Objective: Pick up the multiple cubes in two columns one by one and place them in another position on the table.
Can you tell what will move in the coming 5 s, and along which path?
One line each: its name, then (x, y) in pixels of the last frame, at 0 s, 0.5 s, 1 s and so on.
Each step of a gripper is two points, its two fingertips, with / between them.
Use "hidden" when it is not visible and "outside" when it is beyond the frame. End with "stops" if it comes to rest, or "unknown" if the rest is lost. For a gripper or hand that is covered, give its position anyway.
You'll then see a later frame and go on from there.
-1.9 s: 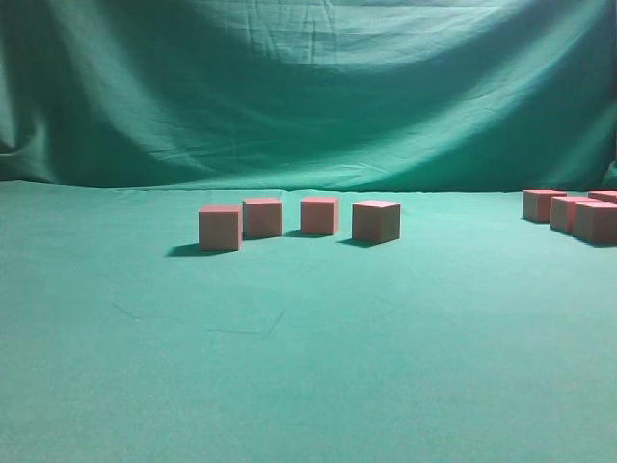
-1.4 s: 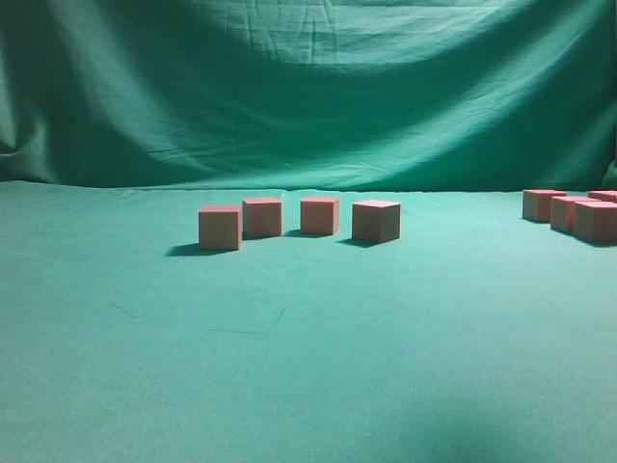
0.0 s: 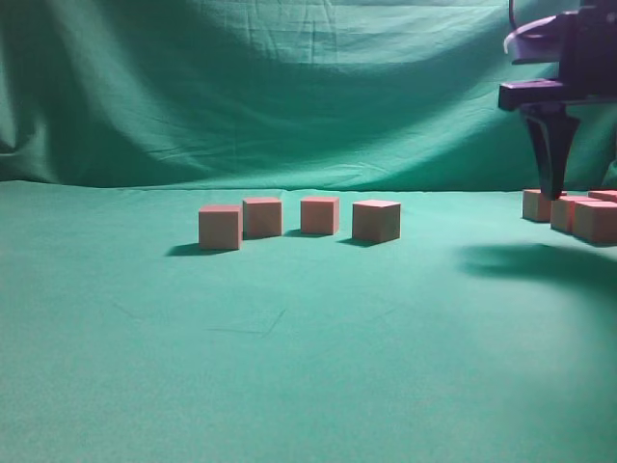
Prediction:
pink cube: (598, 222) (596, 222) (598, 213) (502, 94) (362, 132) (297, 182) (258, 213) (250, 228) (245, 237) (242, 237) (239, 236)
black two-finger gripper: (553, 199)/(615, 195) (551, 223)/(615, 218) (564, 225)/(614, 218) (470, 107)/(525, 99) (333, 150)/(383, 138) (269, 201)/(315, 188) (228, 230)/(274, 218) (220, 243)/(266, 230) (215, 251)/(261, 238) (203, 252)/(273, 235) (186, 186)/(294, 171)

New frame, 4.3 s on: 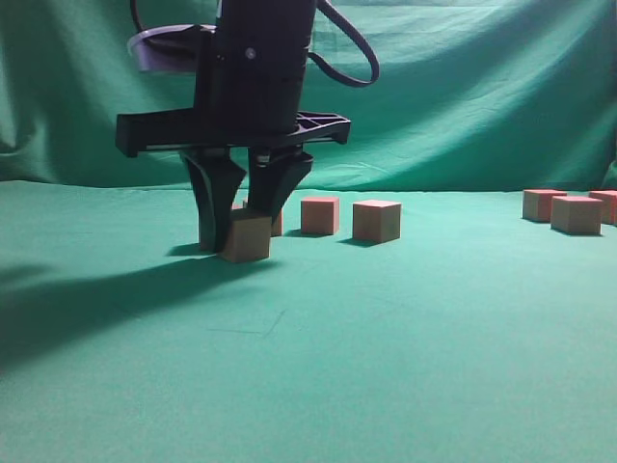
black two-finger gripper: (215, 252)/(261, 238) (184, 247)/(292, 224) (192, 78)/(297, 78) outside outside outside outside outside outside outside outside

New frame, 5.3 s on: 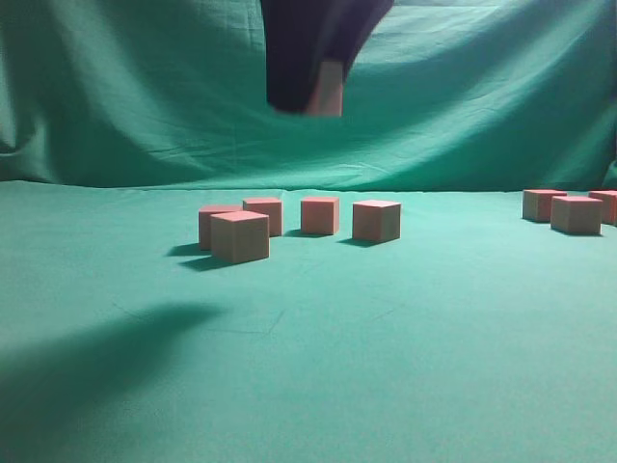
pink cube: (311, 88) (310, 175) (306, 223) (301, 235) (299, 241) (298, 246) stops
black two-finger gripper: (287, 112)/(330, 98) (290, 202)/(327, 187) (287, 250)/(322, 234) (277, 264)/(321, 243) (264, 275)/(327, 242) (255, 284)/(331, 241) outside outside (597, 93)/(615, 87) (578, 159)/(608, 155) (559, 226)/(601, 223)

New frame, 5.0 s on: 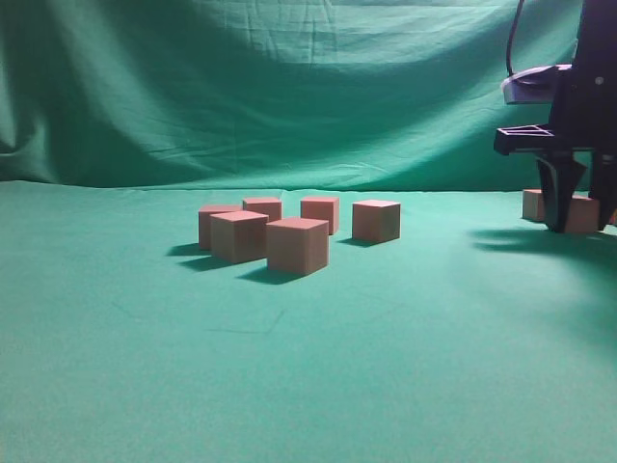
pink cube: (576, 215) (562, 84) (554, 6) hidden (370, 171) (368, 211) (366, 242) (366, 250) (362, 255) stops
black two-finger gripper: (557, 231)/(601, 229) (542, 99)/(591, 96) (533, 19)/(585, 16) outside (336, 194)/(399, 195) (339, 237)/(399, 233) (341, 270)/(398, 263) (341, 279)/(398, 270) (328, 282)/(406, 272) outside outside

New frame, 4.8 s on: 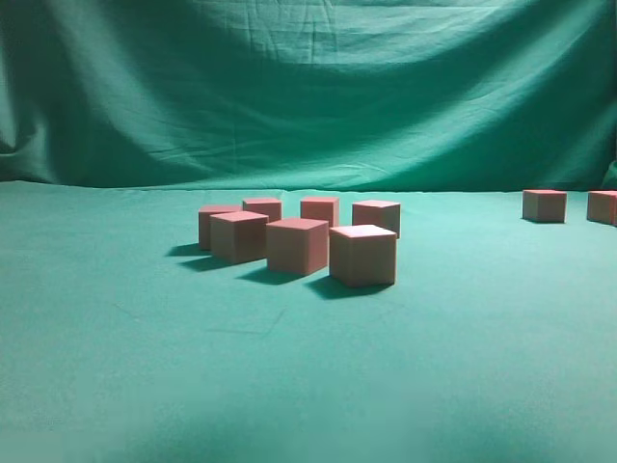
pink cube: hidden hidden hidden hidden hidden hidden (465, 24) (366, 109) (358, 222) (357, 278) (356, 279)
black two-finger gripper: outside outside outside outside (615, 204)/(615, 201) (571, 100)/(594, 98) (442, 37)/(504, 38) (346, 139)/(413, 134) (350, 262)/(400, 241) (356, 320)/(394, 291) (352, 319)/(391, 291)

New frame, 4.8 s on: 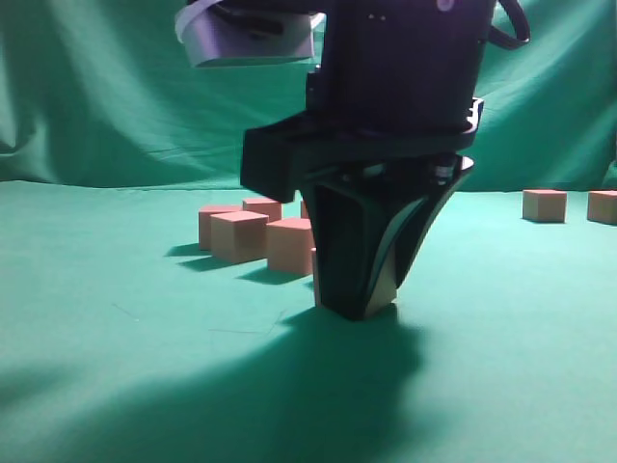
pink cube: (544, 205) (544, 205) (544, 205) (544, 205) (544, 205) (544, 205) (544, 205) (539, 205) (499, 103) hidden hidden
black two-finger gripper: (352, 319)/(390, 291) (353, 314)/(394, 286) (345, 188)/(429, 158) outside outside (572, 115)/(605, 110) (510, 197)/(573, 192) (515, 212)/(557, 205) (479, 112)/(515, 103) outside outside

